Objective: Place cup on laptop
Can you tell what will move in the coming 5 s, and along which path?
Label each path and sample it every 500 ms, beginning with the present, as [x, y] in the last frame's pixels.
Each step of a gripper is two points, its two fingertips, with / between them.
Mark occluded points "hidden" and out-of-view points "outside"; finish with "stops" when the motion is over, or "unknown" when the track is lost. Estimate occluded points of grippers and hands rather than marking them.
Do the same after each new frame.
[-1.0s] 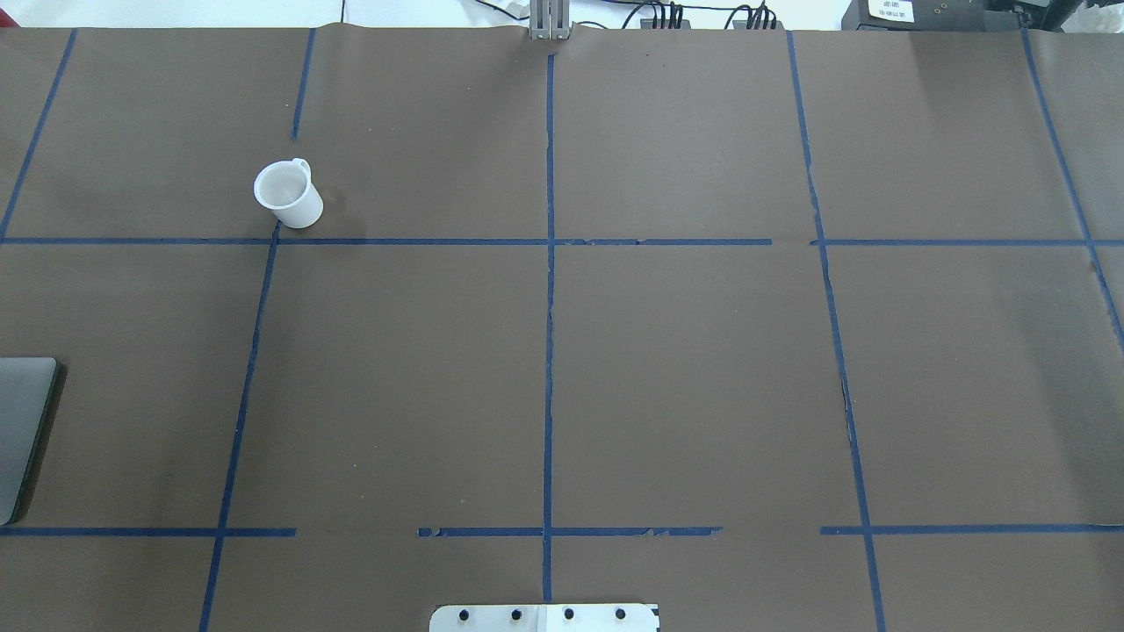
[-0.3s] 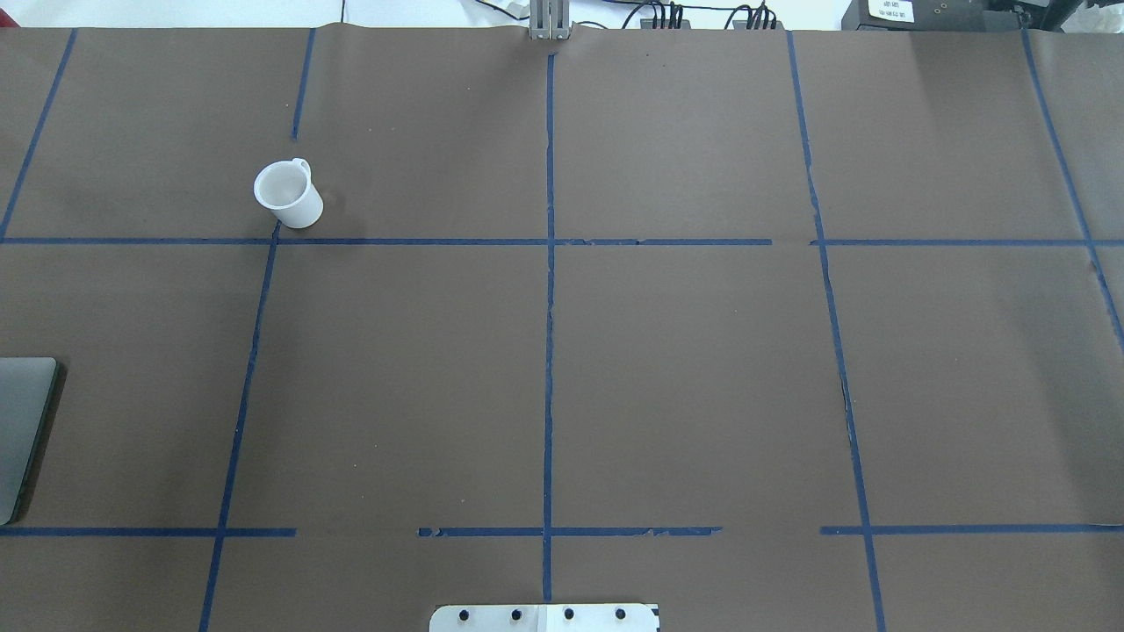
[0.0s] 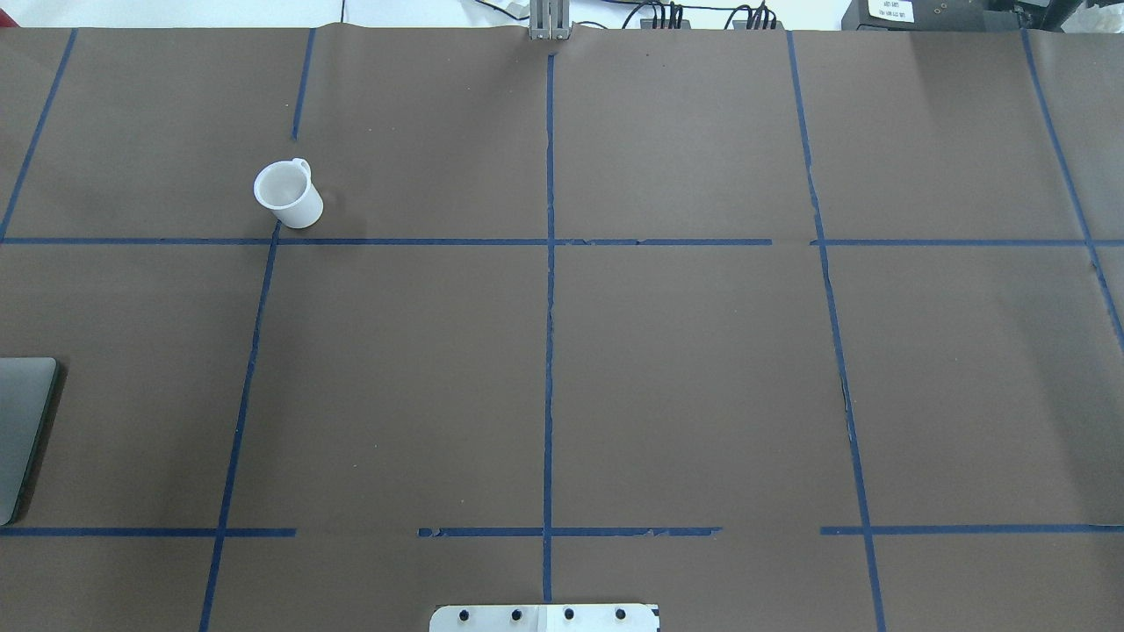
white cup with handle: [290, 193] [290, 193] [290, 193] [290, 193] [290, 194] [296, 201] [267, 197] [168, 217] [37, 307] hidden hidden
robot's left gripper: outside outside/[3, 201] [136, 161]/[196, 164] [236, 135]/[295, 132] [282, 163]/[336, 163] [302, 183]/[333, 184] [295, 162]/[305, 162] [195, 184]/[205, 185] [20, 306]/[31, 307] outside outside

